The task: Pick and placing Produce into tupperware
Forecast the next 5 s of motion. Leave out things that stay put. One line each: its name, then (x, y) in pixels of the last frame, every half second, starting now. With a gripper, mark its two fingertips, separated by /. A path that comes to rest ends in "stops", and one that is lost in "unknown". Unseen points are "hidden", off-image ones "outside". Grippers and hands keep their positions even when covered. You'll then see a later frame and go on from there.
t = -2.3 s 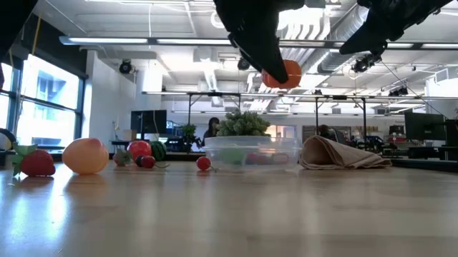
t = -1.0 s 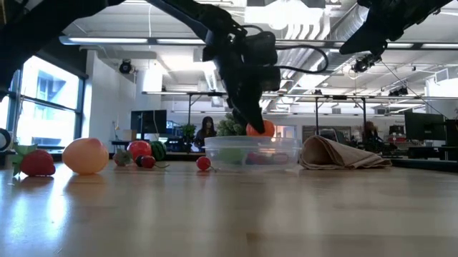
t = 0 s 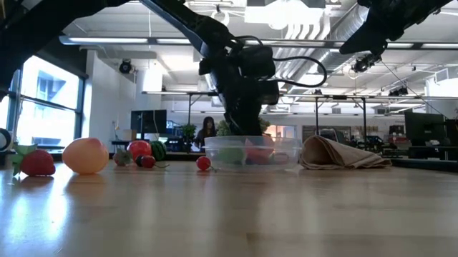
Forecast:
robot's left gripper: (260, 156)/(261, 149) (262, 156)/(263, 148) (267, 140)/(270, 131) (245, 99)/(244, 90) (198, 101)/(200, 94) (134, 120)/(153, 112) (95, 104)/(121, 98) (85, 103)/(108, 100) (99, 107)/(123, 101) (88, 119)/(113, 116) (80, 132)/(106, 132)

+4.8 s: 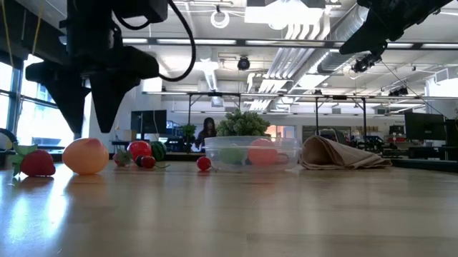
pale orange toy peach: (86, 156) (86, 156) (86, 157) (87, 157) (87, 157) (88, 157) (88, 157) (88, 157) (99, 145) (122, 130) (169, 132)
robot's left gripper: (79, 132)/(105, 131) (75, 141)/(102, 142) (72, 154)/(99, 157) (75, 160)/(102, 162) (73, 161)/(105, 164) (76, 161)/(103, 163) (74, 164)/(100, 167) (74, 165)/(99, 168) (78, 159)/(102, 162) (118, 125)/(140, 125) (203, 91)/(220, 83)

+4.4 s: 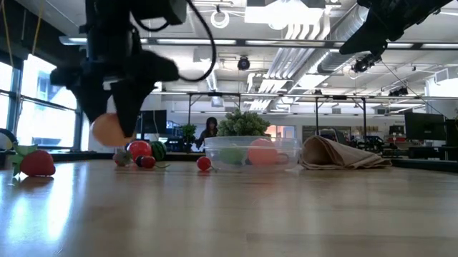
pale orange toy peach: (113, 130) (159, 131) (206, 133) (234, 136) (235, 142) (236, 148) (236, 152) stops
robot's left gripper: (103, 135)/(126, 136) (190, 91)/(208, 84) (225, 125)/(241, 118) (228, 143)/(244, 137) (227, 153)/(243, 148) (225, 154)/(245, 148) (235, 132)/(250, 126) (189, 110)/(202, 106) (138, 71)/(152, 74) (107, 57)/(118, 59) (78, 110)/(85, 110)

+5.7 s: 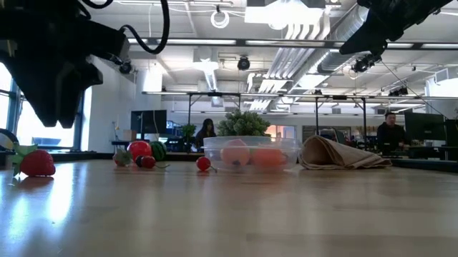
red strawberry with green leaves: (35, 162) (35, 162) (35, 162) (40, 163) (44, 163) (42, 163) (42, 163) (60, 149) (88, 125) (116, 102) (210, 78)
robot's left gripper: (67, 127)/(52, 126) (65, 131)/(45, 130) (60, 136)/(39, 135) (47, 167)/(27, 168) (53, 169)/(36, 170) (52, 169)/(37, 170) (53, 168)/(44, 169) (53, 168)/(44, 169) (57, 167)/(49, 168) (124, 108)/(121, 108) (216, 83)/(219, 80)

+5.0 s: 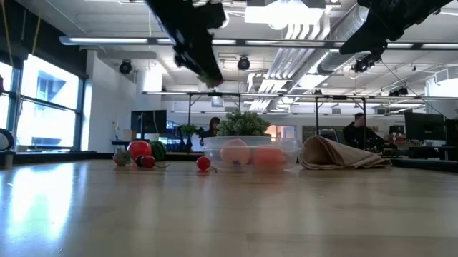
red strawberry with green leaves: (210, 78) (229, 127) (229, 139) (229, 143) (229, 146) (229, 146) hidden hidden hidden hidden hidden
robot's left gripper: (216, 83)/(219, 80) (234, 127)/(237, 126) (236, 140)/(239, 139) (236, 146)/(239, 146) (235, 147)/(238, 146) (235, 147)/(239, 146) (233, 147)/(239, 146) (235, 124)/(239, 122) (190, 103)/(194, 99) (188, 142)/(191, 140) (188, 146)/(190, 144)

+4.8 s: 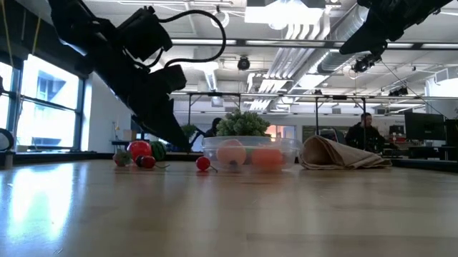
robot's left gripper: (185, 148)/(187, 147) (191, 153)/(194, 151) (196, 153)/(199, 151) (199, 162)/(201, 162) (202, 162)/(204, 162) (205, 170)/(207, 170) (207, 168)/(208, 169) (206, 169)/(206, 170) (207, 168)/(208, 169) (199, 175)/(199, 175) (191, 181)/(191, 181)

